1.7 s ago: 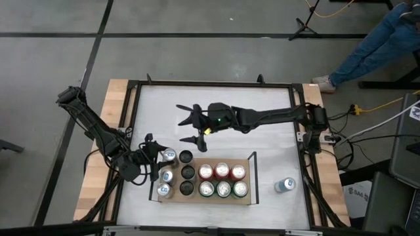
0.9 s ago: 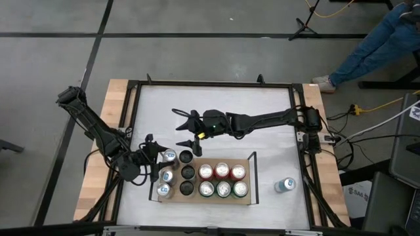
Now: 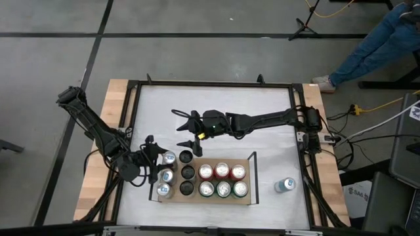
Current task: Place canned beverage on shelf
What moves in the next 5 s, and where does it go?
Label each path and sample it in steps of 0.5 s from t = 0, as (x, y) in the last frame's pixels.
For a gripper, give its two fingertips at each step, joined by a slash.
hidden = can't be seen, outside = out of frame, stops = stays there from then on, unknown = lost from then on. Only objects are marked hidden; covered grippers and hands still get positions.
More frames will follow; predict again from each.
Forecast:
robot's left gripper: (172, 153)/(173, 164) (172, 152)/(173, 165) (171, 152)/(173, 164) (169, 136)/(173, 147) (178, 116)/(181, 128) (180, 109)/(182, 121) stops
robot's right gripper: (177, 144)/(177, 130) (177, 144)/(178, 131) (178, 144)/(178, 131) (200, 136)/(199, 122) (236, 135)/(236, 121) (257, 156)/(261, 142) (274, 179)/(281, 169) (283, 185)/(290, 175) (284, 189)/(291, 178) stops

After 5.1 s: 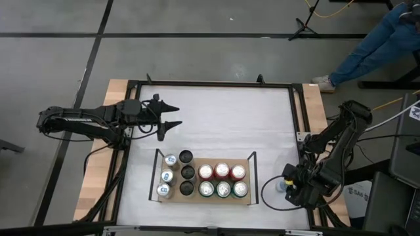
slim blue and silver can: (285, 186) (285, 186) (278, 172) (259, 157) (241, 142) (223, 127) (218, 134) (216, 140) (215, 146) (214, 152) (213, 155)
robot's left gripper: (180, 109)/(182, 121) (180, 109)/(182, 121) (180, 110)/(182, 121) (180, 110)/(182, 121) (181, 111)/(184, 122) (186, 108)/(189, 120) (196, 112)/(197, 123) (204, 116)/(203, 127) (208, 122)/(206, 132) (211, 125)/(209, 135) (214, 127)/(212, 137)
robot's right gripper: (286, 189)/(292, 177) (286, 188)/(289, 179) (278, 175)/(282, 166) (266, 145)/(270, 136) (245, 128)/(249, 118) (227, 129)/(230, 119) (221, 135)/(222, 126) (220, 146)/(221, 136) (219, 151)/(220, 141) (219, 154)/(219, 144) (217, 155)/(217, 146)

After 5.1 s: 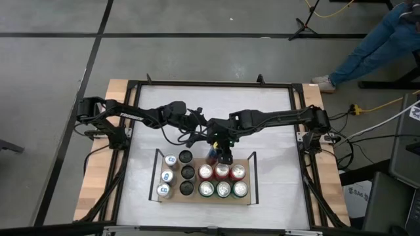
robot's left gripper: (214, 128)/(212, 138) (214, 128)/(212, 139) (214, 128)/(212, 139) (214, 128)/(212, 139) (214, 128)/(212, 139) (214, 128)/(212, 139) (213, 125)/(211, 136) (198, 109)/(196, 120) (165, 107)/(164, 116) (160, 117)/(160, 123) (163, 120)/(163, 126)
robot's right gripper: (216, 156)/(216, 146) (216, 157)/(216, 147) (217, 158)/(217, 149) (217, 159)/(216, 149) (217, 159)/(216, 149) (217, 161)/(216, 147) (218, 158)/(218, 144) (236, 143)/(233, 127) (257, 126)/(258, 111) (265, 124)/(266, 111) (271, 125)/(272, 112)

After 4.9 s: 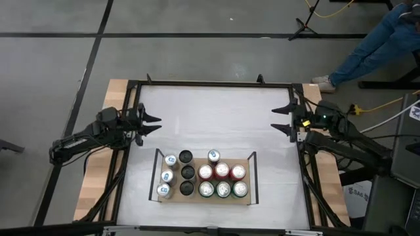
robot's left gripper: (162, 120)/(161, 125) (166, 120)/(166, 125) (166, 119)/(166, 124) (166, 119)/(166, 122) (166, 117)/(166, 119) (166, 117)/(166, 118) (166, 120)/(166, 121) (167, 125)/(167, 126) stops
robot's right gripper: (270, 124)/(271, 111) (270, 126)/(271, 113) (265, 125)/(265, 116) (263, 121)/(263, 118) (263, 120)/(263, 118) (263, 118)/(264, 116) (263, 118)/(264, 116) (262, 127)/(262, 125) stops

